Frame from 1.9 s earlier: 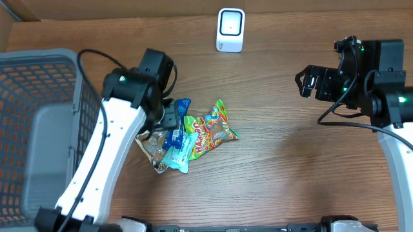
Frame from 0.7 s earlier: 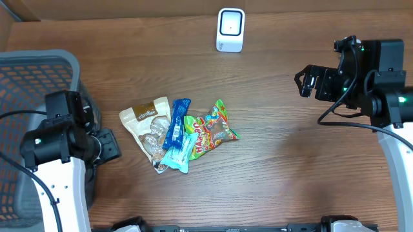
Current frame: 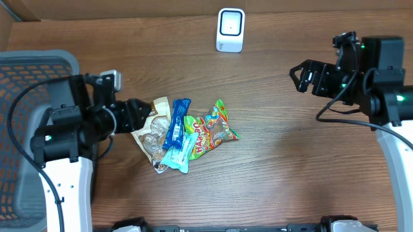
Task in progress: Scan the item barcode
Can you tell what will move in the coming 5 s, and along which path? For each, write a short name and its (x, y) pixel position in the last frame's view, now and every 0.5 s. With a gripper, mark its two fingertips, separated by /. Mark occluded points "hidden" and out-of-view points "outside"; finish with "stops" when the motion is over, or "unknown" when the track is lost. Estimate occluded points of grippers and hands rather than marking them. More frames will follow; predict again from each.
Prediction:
green Haribo candy bag: (210, 131) (210, 131) (210, 131) (211, 131) (236, 117) (264, 104) (257, 109) (254, 111) (288, 95) (300, 95) (300, 104)
robot's left gripper: (130, 109)/(148, 107) (149, 109)/(169, 106) (144, 98)/(175, 93) stops
robot's right gripper: (289, 73)/(319, 78) (236, 102)/(262, 102) (215, 129)/(237, 123) (223, 130)/(228, 128) (237, 120)/(237, 120) (288, 90)/(288, 90) (255, 110)/(255, 110) (258, 116)/(258, 116) (320, 85)/(320, 85) (314, 88)/(314, 88) (276, 109)/(304, 96)

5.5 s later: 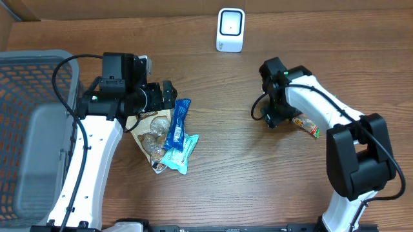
green Haribo candy bag: (299, 114) (302, 113) (271, 115) (228, 118) (238, 119) (270, 115) (264, 114) (249, 112) (233, 111) stops
robot's right gripper: (275, 123)/(297, 111) (288, 120)/(294, 117) (271, 127)/(271, 127) (220, 104)/(220, 104) (237, 107)/(237, 107) (263, 111)/(263, 111) (231, 96)/(231, 96) (235, 105)/(235, 106) (238, 97)/(249, 101) (211, 123)/(232, 115) (215, 128)/(232, 118)

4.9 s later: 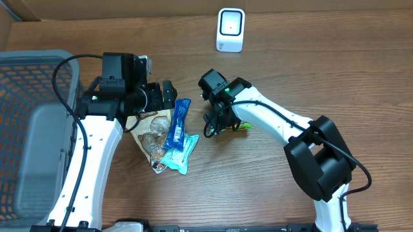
green Haribo candy bag: (230, 111) (231, 113) (226, 116) (236, 106) (236, 109) (234, 113) (234, 113) (234, 115) (233, 118) (227, 119) (212, 118)
robot's right gripper: (215, 127)/(232, 117) (225, 125)/(227, 124) (219, 122)/(219, 122) (228, 92)/(228, 92) (241, 101)/(241, 103) (248, 90)/(257, 92) (211, 101)/(234, 108) (208, 111)/(228, 116) (218, 122)/(234, 125) (224, 127)/(225, 127) (201, 128)/(201, 128)

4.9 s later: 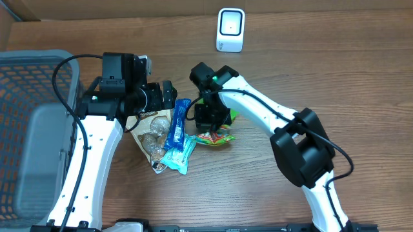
green Haribo candy bag: (215, 122) (199, 102) (212, 102) (224, 104) (234, 105) (239, 106) (239, 106) (239, 107) (232, 109) (217, 100) (219, 100)
robot's right gripper: (205, 131)/(206, 131) (198, 105)/(198, 105) (211, 105)/(211, 105) (237, 105)/(238, 107) (249, 92)/(264, 97) (222, 98)/(248, 85) (219, 106)/(240, 90) (224, 115)/(239, 104) (232, 114)/(232, 113) (204, 93)/(204, 93) (211, 106)/(211, 106)

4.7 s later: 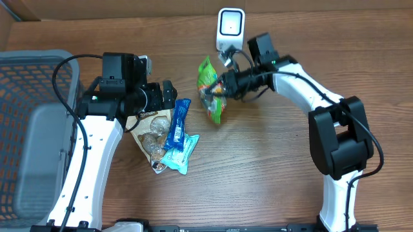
green Haribo candy bag: (211, 91) (223, 105) (235, 113) (240, 114) (237, 114) (236, 114) (254, 112) (291, 111) (275, 120) (258, 128) (263, 122)
robot's right gripper: (207, 95)/(207, 95) (219, 107)/(219, 108) (231, 109)/(239, 113) (247, 97)/(265, 100) (244, 112)/(259, 117) (239, 118)/(246, 121) (257, 117)/(258, 117) (318, 116)/(318, 116) (319, 128)/(319, 128) (270, 128)/(275, 127) (256, 125)/(259, 124)

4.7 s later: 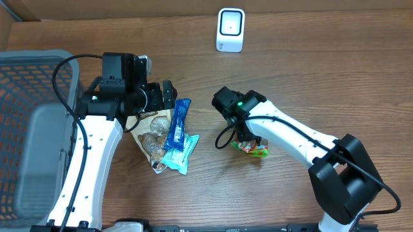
green Haribo candy bag: (250, 132) (275, 114) (299, 95) (281, 107) (263, 118) (259, 120) (259, 120) (259, 120) (250, 127) (256, 117) (267, 85)
robot's left gripper: (142, 98)/(173, 93) (142, 98)/(173, 93) (142, 97)/(173, 93) (145, 97)/(176, 93) (149, 104)/(179, 99) (149, 103)/(178, 98) (143, 103)/(173, 98) stops
robot's right gripper: (259, 131)/(264, 129) (263, 114)/(263, 114) (304, 87)/(304, 87) (295, 94)/(295, 94) (255, 120)/(262, 114) (222, 110)/(244, 104) (273, 79)/(292, 81) (271, 108)/(283, 109) (257, 119)/(260, 119) (262, 110)/(262, 110) (278, 73)/(278, 73)

